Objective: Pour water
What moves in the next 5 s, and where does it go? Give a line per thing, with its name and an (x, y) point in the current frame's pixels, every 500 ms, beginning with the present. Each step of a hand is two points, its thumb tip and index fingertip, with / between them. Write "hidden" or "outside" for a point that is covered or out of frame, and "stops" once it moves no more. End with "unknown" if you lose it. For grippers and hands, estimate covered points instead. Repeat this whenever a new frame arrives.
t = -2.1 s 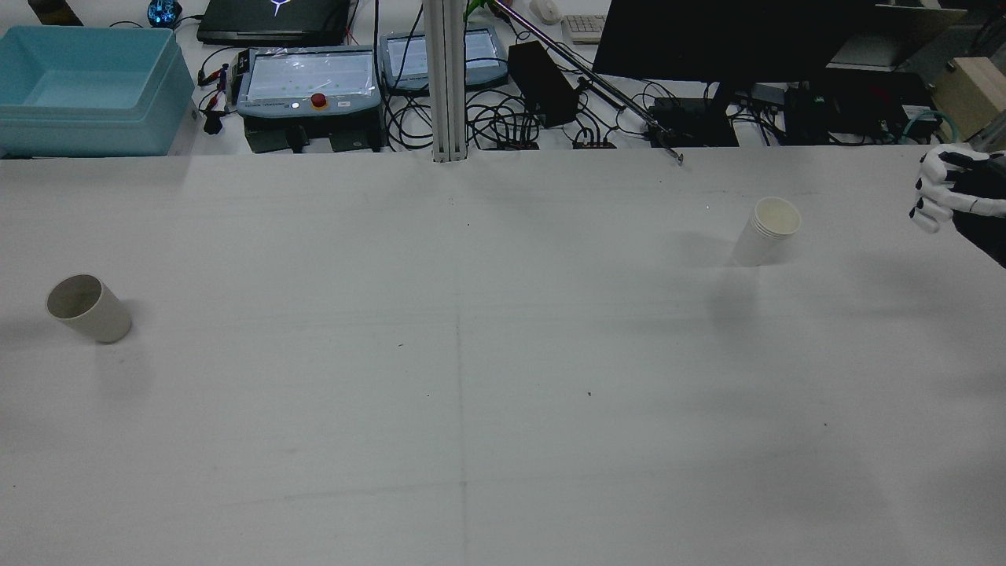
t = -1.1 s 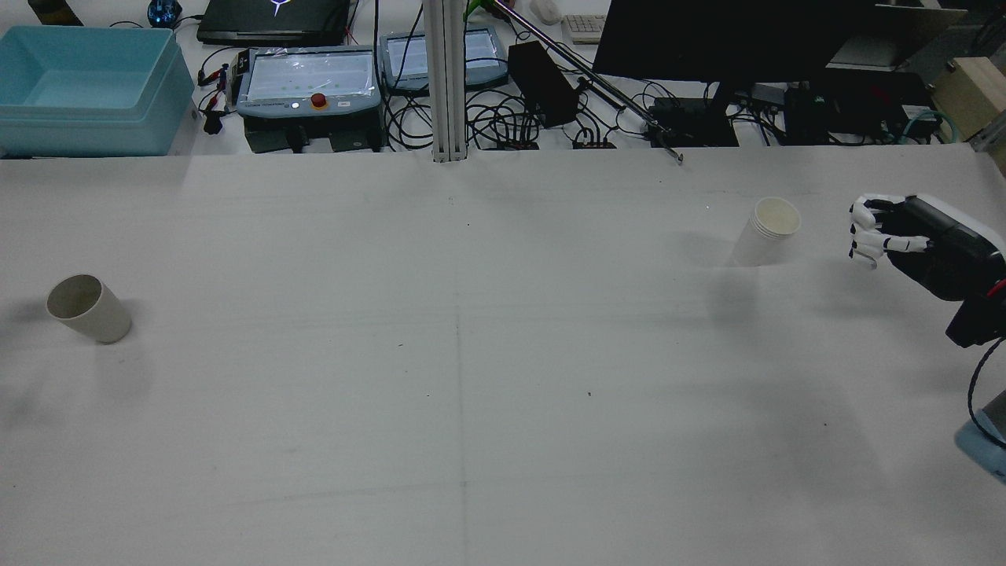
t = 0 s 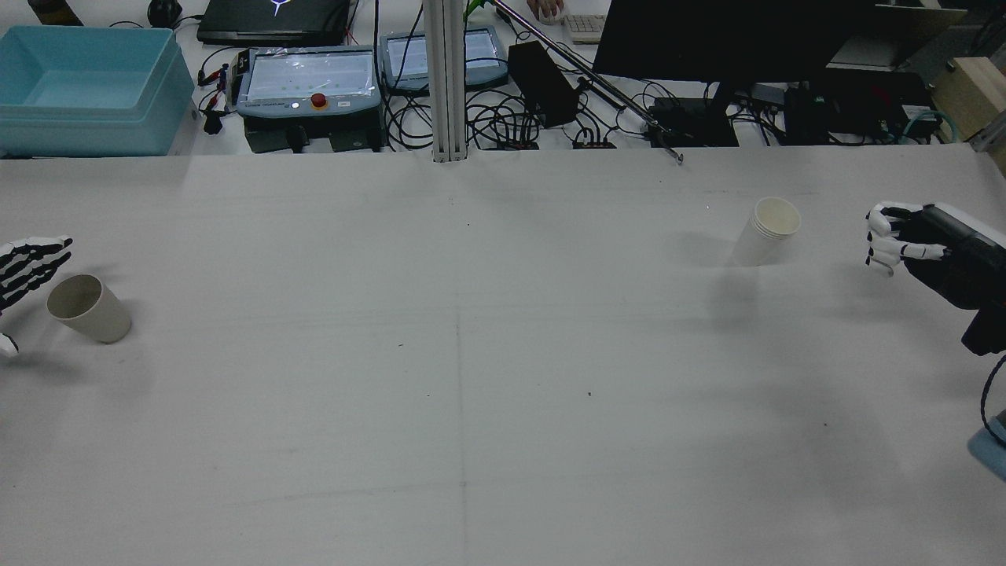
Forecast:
beige cup: (90, 310) (90, 310) (90, 310) (90, 310) (91, 310) (92, 308) (99, 295) (103, 287) stops
left robot hand: (16, 351)/(71, 241) (32, 357)/(72, 246) (58, 365)/(101, 258) (70, 363)/(108, 268) (79, 359)/(113, 277) (90, 354)/(119, 285) (112, 331)/(125, 270) (126, 309)/(130, 261) stops
right robot hand: (876, 244)/(879, 230) (876, 242)/(879, 228) (878, 241)/(880, 227) (883, 239)/(886, 224) (888, 236)/(892, 221) (895, 233)/(899, 218) (924, 226)/(931, 210) (932, 228)/(936, 203) (878, 252)/(869, 210) (834, 269)/(823, 220) (826, 259)/(819, 214)

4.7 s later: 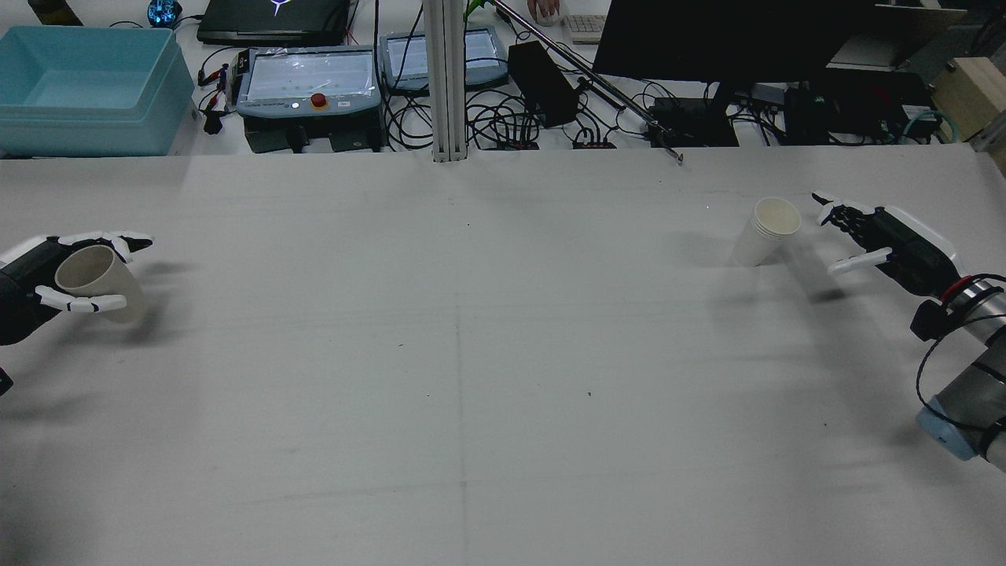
beige cup: (99, 283) (97, 285) (95, 287) (93, 288) (91, 285) (72, 294) (69, 291) (101, 273) (232, 254) (404, 283) (462, 276)
white paper cup stack: (767, 231) (767, 231) (767, 231) (767, 231) (767, 231) (756, 235) (751, 222) (784, 169) (842, 68) (727, 16) (574, 77)
left robot hand: (124, 302)/(127, 258) (124, 304)/(127, 260) (120, 305)/(123, 262) (116, 305)/(121, 263) (116, 302)/(121, 260) (96, 312)/(99, 269) (93, 312)/(97, 266) (127, 294)/(132, 247) (258, 278)/(266, 231) (427, 309)/(438, 265) (483, 302)/(496, 259)
right robot hand: (830, 269)/(819, 222) (822, 255)/(817, 210) (795, 260)/(790, 202) (779, 252)/(779, 194) (765, 249)/(762, 192) (736, 259)/(740, 207) (735, 252)/(733, 196) (774, 208)/(762, 145) (821, 123)/(807, 54) (709, 50)/(694, 12) (580, 117)/(548, 51)

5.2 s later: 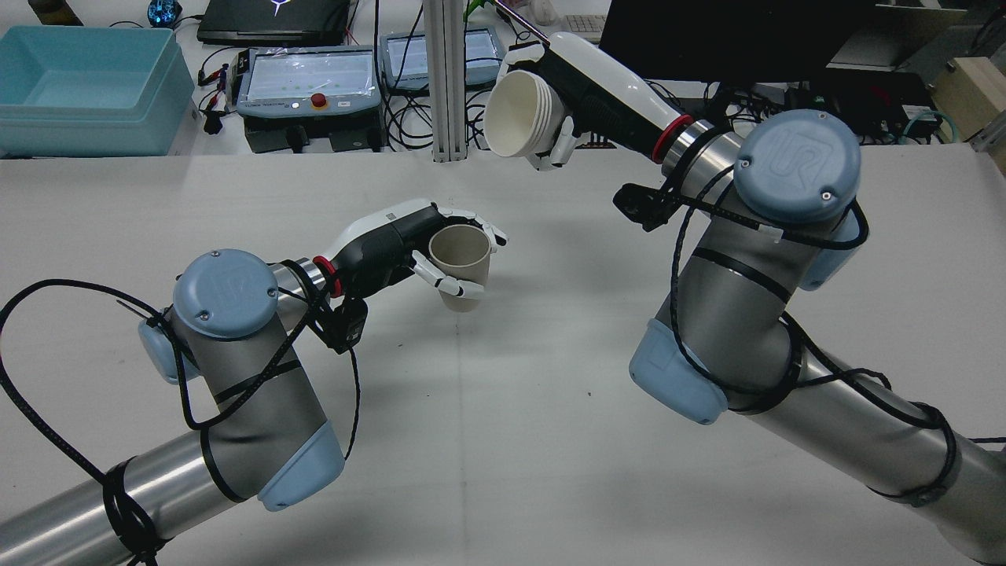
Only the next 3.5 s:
beige cup: (461, 266) (386, 261) (176, 239) (2, 228) hidden hidden hidden (27, 333)
white paper cup stack: (527, 115) (614, 77) (825, 34) (964, 92) (950, 179) (940, 207) (929, 180) (885, 195)
left robot hand: (481, 291)/(494, 248) (408, 284)/(419, 242) (199, 259)/(209, 214) (0, 236)/(9, 189) outside outside outside (47, 362)/(60, 311)
right robot hand: (544, 164)/(503, 75) (617, 134)/(588, 42) (801, 90)/(786, 25) (932, 140)/(920, 100) (925, 216)/(915, 172) (917, 233)/(905, 187) (914, 198)/(900, 128) (899, 181)/(898, 131)

